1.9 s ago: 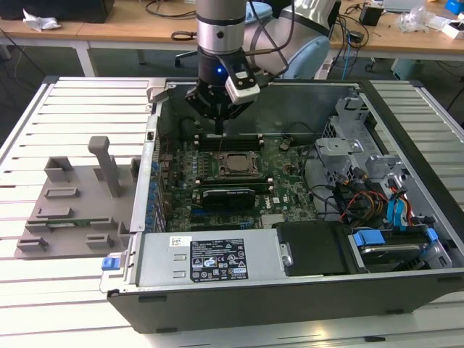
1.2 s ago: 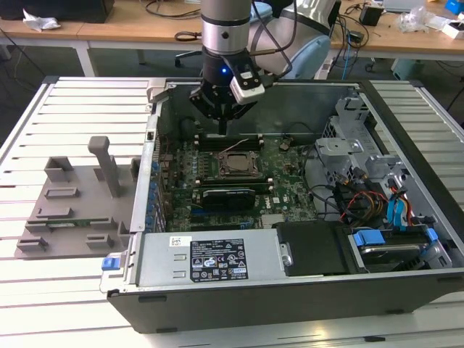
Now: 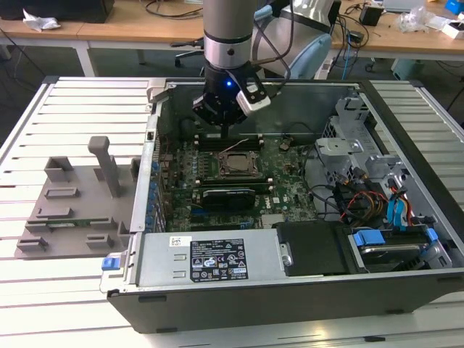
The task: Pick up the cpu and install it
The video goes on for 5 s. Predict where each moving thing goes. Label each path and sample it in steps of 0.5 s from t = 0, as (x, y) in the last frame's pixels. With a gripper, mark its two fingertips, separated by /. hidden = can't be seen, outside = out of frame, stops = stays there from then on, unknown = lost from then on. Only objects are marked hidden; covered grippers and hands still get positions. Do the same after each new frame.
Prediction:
gripper: (224, 137)/(224, 137) (225, 139)/(224, 139) (225, 140)/(225, 140) (226, 142)/(226, 142) (227, 143)/(227, 143) (228, 144)/(228, 144) (231, 146)/(231, 146) (233, 147)/(233, 147) (235, 148)/(235, 148) stops

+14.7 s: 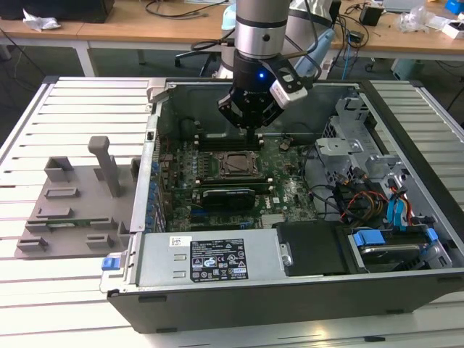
gripper: (249, 143)/(248, 143) (249, 143)/(248, 143) (249, 143)/(248, 143) (249, 143)/(248, 143) (249, 144)/(248, 144) (249, 145)/(248, 145) (249, 146)/(249, 146) (249, 147)/(249, 147) (249, 149)/(249, 149) (249, 152)/(248, 152) (248, 155)/(248, 155)

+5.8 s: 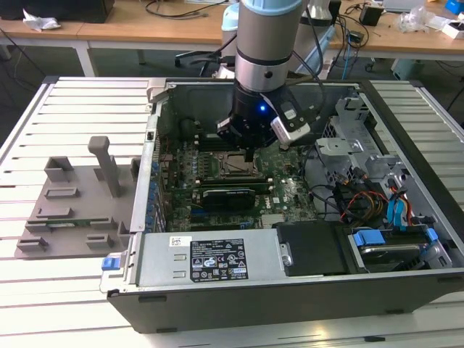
gripper: (248, 160)/(248, 160) (248, 163)/(248, 163) (248, 166)/(248, 166) (247, 169)/(247, 170) (243, 173)/(243, 173) (239, 176)/(239, 176) (234, 178)/(234, 178) (230, 180)/(229, 180) (221, 180)/(221, 180) (217, 180)/(217, 180) (217, 179)/(217, 179)

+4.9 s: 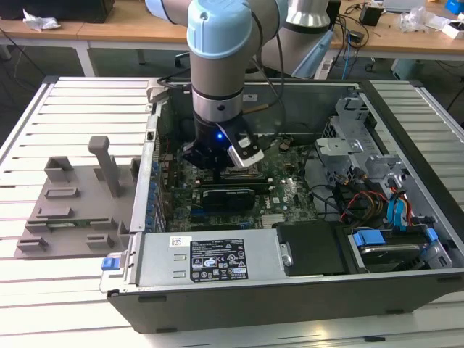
gripper: (217, 179)/(217, 179) (217, 178)/(217, 178) (217, 178)/(217, 178) (217, 177)/(217, 177) (217, 176)/(217, 176) (219, 174)/(219, 174) (220, 173)/(220, 173) (221, 172)/(220, 172) (221, 170)/(221, 170) (226, 169)/(225, 169) (231, 168)/(231, 168)

